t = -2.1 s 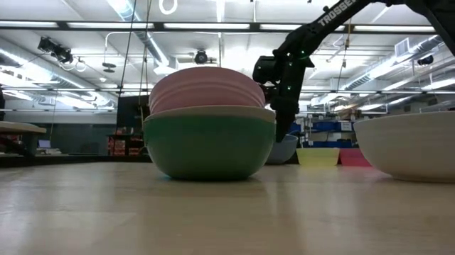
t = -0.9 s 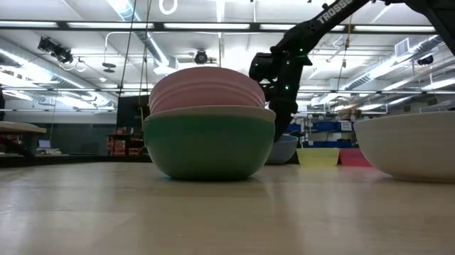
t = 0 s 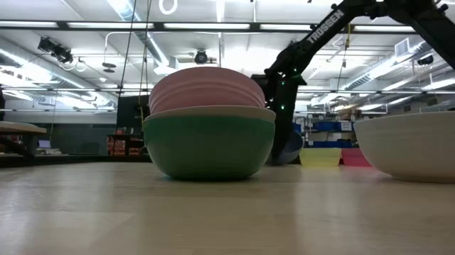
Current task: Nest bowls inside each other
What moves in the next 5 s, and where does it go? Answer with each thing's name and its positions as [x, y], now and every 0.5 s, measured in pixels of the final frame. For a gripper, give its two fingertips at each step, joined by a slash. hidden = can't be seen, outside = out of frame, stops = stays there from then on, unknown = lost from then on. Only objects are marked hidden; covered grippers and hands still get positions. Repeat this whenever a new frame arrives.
beige bowl: [209, 139] [209, 139] [209, 139] [209, 139] [209, 139] [213, 142] [217, 144] stops
pale pink ribbed bowl: [207, 109] [207, 109] [207, 109] [207, 109] [207, 109] [212, 124] [216, 137] stops
blue-grey ribbed bowl: [277, 146] [266, 129] [255, 113] [237, 83] [224, 60] [219, 76] [218, 93] [217, 97] [217, 127] stops
robot's right gripper: [273, 161]/[273, 160] [271, 149]/[271, 149] [257, 104]/[257, 104] [246, 70]/[246, 70] [233, 42]/[233, 42] [238, 72]/[237, 73] [228, 32]/[221, 49] [225, 17]/[219, 37] [222, 75]/[218, 86] [284, 56]/[276, 66] [331, 66]/[325, 73]

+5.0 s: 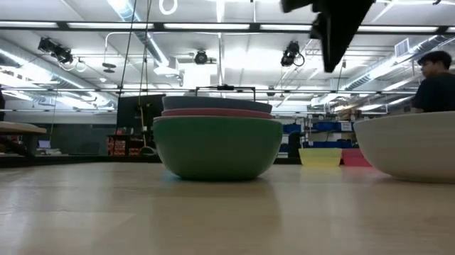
white ribbed bowl: [424, 147] [424, 147] [424, 147] [424, 147] [417, 144] [374, 109] [296, 74] [240, 84] [215, 91] [217, 110] [217, 110]
robot's left gripper: outside outside outside outside outside outside outside outside outside outside [154, 33]/[158, 26]
robot's right gripper: [334, 65]/[329, 71] [436, 69]/[424, 81] outside outside [442, 135]/[441, 135] [380, 86]/[380, 86] [303, 47]/[303, 47] [240, 56]/[240, 56] [217, 50]/[216, 58] [220, 56]/[218, 65] [250, 55]/[250, 57]

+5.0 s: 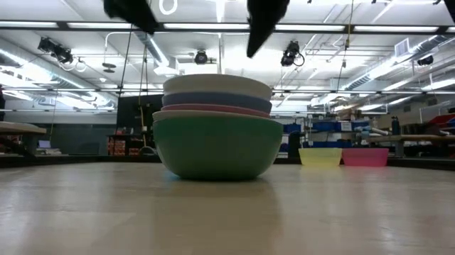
translucent teal bowl: hidden hidden hidden hidden hidden hidden [192, 70] [204, 50] [209, 69] hidden hidden
robot's left gripper: [154, 33]/[158, 26] [163, 80]/[162, 80] [165, 112]/[159, 113] [175, 142]/[168, 146] [172, 161]/[165, 164] [173, 148]/[173, 148] [184, 76]/[184, 76] [186, 34]/[186, 34] [196, 62]/[194, 60] [208, 71]/[200, 62] [219, 17]/[215, 9]
robot's right gripper: [250, 55]/[250, 57] [268, 97]/[269, 98] [277, 65]/[279, 68] [289, 39]/[292, 43] [304, 25]/[308, 28] [307, 23]/[310, 28] [315, 38]/[318, 40] [319, 43]/[323, 44] [320, 43]/[323, 46] [318, 56]/[322, 59] [313, 99]/[318, 102]

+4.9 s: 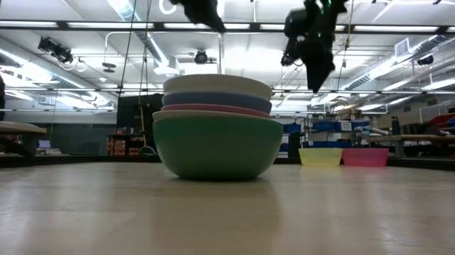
translucent yellow bowl: [320, 157] [320, 157] [320, 157] [311, 153] [313, 149] [314, 147] [311, 146] [308, 145] [308, 144] [317, 148] [309, 157]
robot's left gripper: [222, 34]/[218, 26] outside outside outside stops
robot's right gripper: [311, 89]/[315, 92] [329, 132]/[334, 134] [326, 137]/[332, 139] [324, 150]/[329, 151] [313, 143]/[318, 143] [316, 158]/[321, 159] [318, 160]/[320, 160] [319, 158]/[320, 158] [320, 158]/[321, 158] [340, 153]/[338, 155] [323, 138]/[320, 140]

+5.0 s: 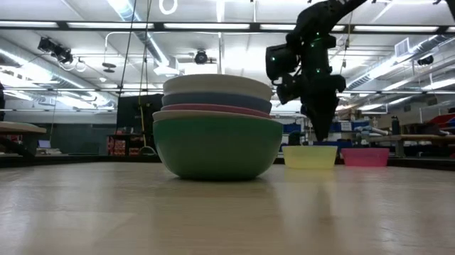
translucent yellow bowl: [309, 157] [309, 157] [309, 157] [298, 134] [287, 111] [275, 89] [257, 82] [238, 75] [229, 79] [226, 86] hidden
robot's right gripper: [323, 138]/[320, 140] [317, 141]/[315, 144] [314, 147]/[312, 149] [320, 162]/[319, 163] [321, 153]/[321, 153] [280, 83]/[280, 83] [259, 53]/[259, 53] [236, 59]/[236, 59] [245, 56]/[239, 69] [242, 54]/[236, 69] [222, 69]/[222, 70]

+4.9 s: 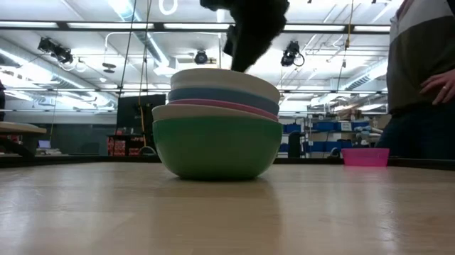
robot's right gripper: [234, 75]/[234, 76] [233, 65]/[232, 68] [251, 80]/[254, 84] [301, 115]/[305, 118] [318, 132]/[323, 136] [340, 141]/[347, 145] [349, 144]/[359, 147] [341, 138]/[350, 142] [347, 144]/[358, 147] [346, 157]/[357, 159] [342, 150]/[349, 152]

